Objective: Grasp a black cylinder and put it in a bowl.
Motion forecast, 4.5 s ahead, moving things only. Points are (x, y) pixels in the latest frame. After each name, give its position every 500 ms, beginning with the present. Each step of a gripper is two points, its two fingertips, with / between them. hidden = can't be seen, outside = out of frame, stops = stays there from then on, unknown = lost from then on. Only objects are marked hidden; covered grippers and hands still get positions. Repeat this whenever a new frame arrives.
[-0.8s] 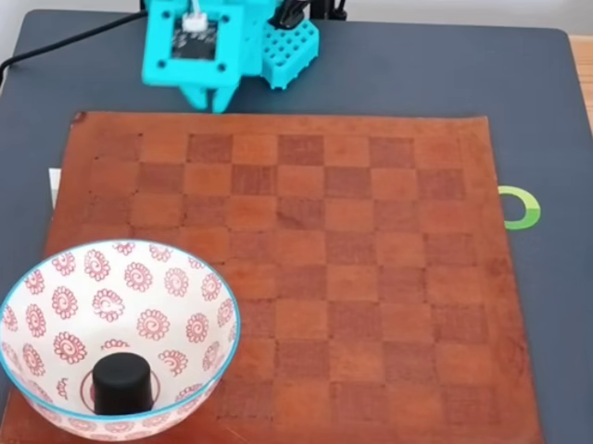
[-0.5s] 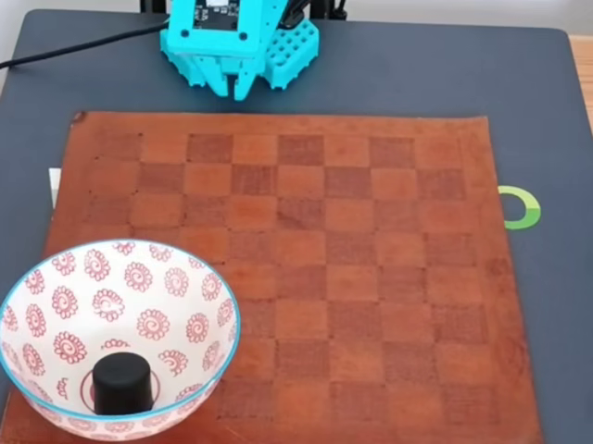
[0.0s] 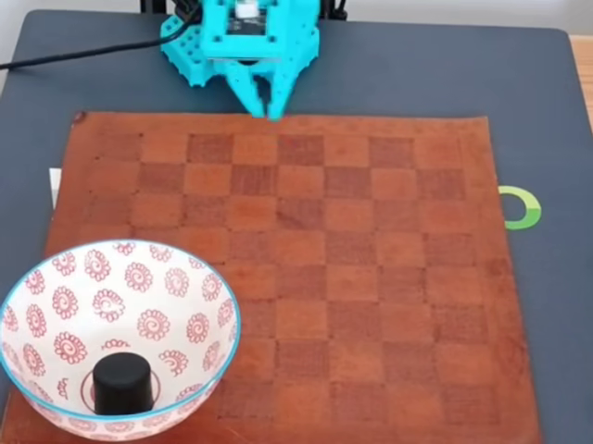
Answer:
turquoise robot gripper: (259, 116)/(274, 118) (267, 144)/(281, 146) (272, 168)/(287, 169) stops

